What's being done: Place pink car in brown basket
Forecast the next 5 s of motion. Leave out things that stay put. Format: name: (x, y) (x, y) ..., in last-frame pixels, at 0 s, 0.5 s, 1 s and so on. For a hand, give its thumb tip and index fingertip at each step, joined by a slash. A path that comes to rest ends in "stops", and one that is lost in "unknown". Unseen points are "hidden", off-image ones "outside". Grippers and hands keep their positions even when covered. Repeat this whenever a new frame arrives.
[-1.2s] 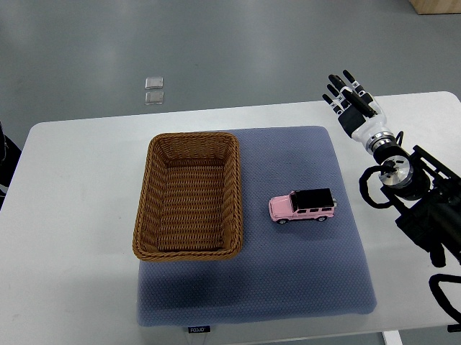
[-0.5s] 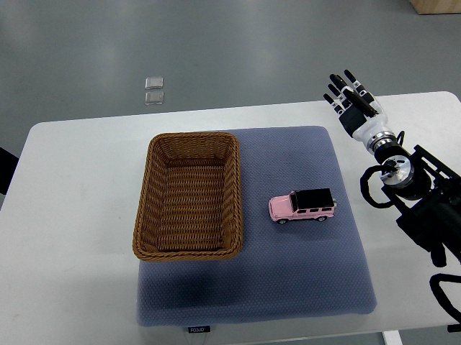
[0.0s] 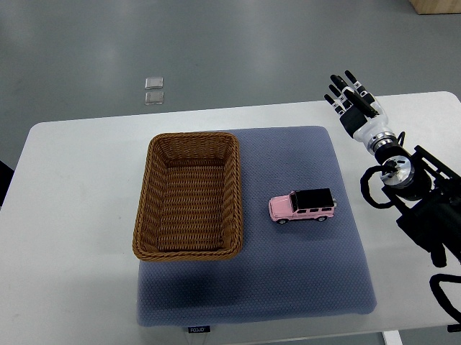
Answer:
pink toy car: (303, 206) (303, 206) (303, 206) (303, 206) (303, 206) (303, 206) (303, 206) (302, 206) (300, 200) (297, 170) (258, 167)
black and white robot hand: (333, 76)/(347, 72) (333, 71)/(350, 62) (324, 72)/(342, 53) (311, 132)/(299, 93) (316, 181)/(283, 145) (310, 210)/(275, 177) (314, 220)/(283, 185) (321, 216)/(295, 186) (320, 210)/(299, 182) (317, 179)/(298, 150) (279, 177)/(259, 148)

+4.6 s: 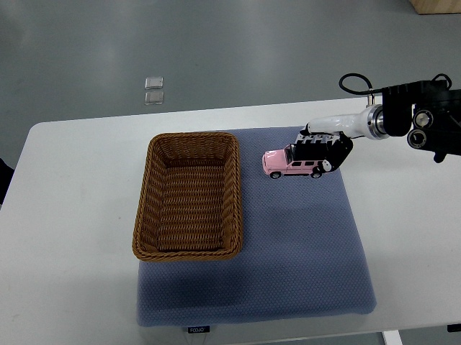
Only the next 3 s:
pink toy car: (296, 161) (248, 169) (200, 177) (189, 187) (192, 196) stops
black and white robot hand: (317, 170)/(297, 142) (268, 179)/(249, 149) (220, 187)/(201, 157) (208, 195)/(189, 167) (216, 194)/(185, 160) (218, 156)/(197, 114) (252, 106)/(258, 69)

